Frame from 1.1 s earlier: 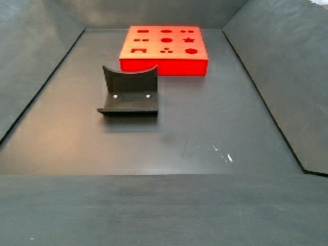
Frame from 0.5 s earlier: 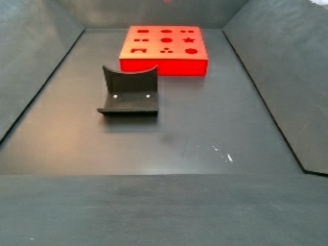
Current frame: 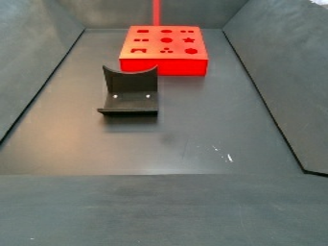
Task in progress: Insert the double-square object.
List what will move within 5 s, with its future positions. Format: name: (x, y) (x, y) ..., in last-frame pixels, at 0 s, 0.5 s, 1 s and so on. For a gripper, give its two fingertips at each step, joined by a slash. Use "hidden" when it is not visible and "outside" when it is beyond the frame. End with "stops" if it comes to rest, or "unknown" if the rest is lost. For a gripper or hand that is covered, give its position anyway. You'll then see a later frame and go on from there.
red double-square peg: (156, 5) (150, 9) (148, 12) (147, 12) (143, 11) (138, 12) (142, 15) (143, 11) stops
robot gripper: outside (144, 3)/(152, 2) (144, 4)/(151, 3) (144, 5)/(149, 3) (141, 3)/(145, 2) (135, 5)/(141, 4) (137, 8)/(146, 7) (138, 3)/(147, 3) stops

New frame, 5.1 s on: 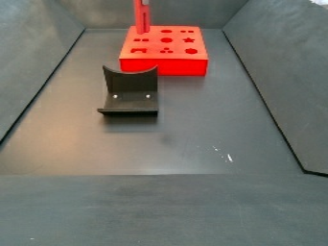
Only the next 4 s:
red double-square peg: (142, 12) (143, 12) (142, 16) (140, 21) (141, 19) (142, 19) (141, 22) (139, 32) (138, 38)
robot gripper: (138, 3)/(146, 4) (141, 2)/(145, 4) (141, 7)/(143, 9) (140, 13)/(139, 15) (141, 11)/(140, 13) (142, 11)/(141, 13) (141, 13)/(140, 15) (140, 25)/(139, 27) (138, 31)/(137, 33)

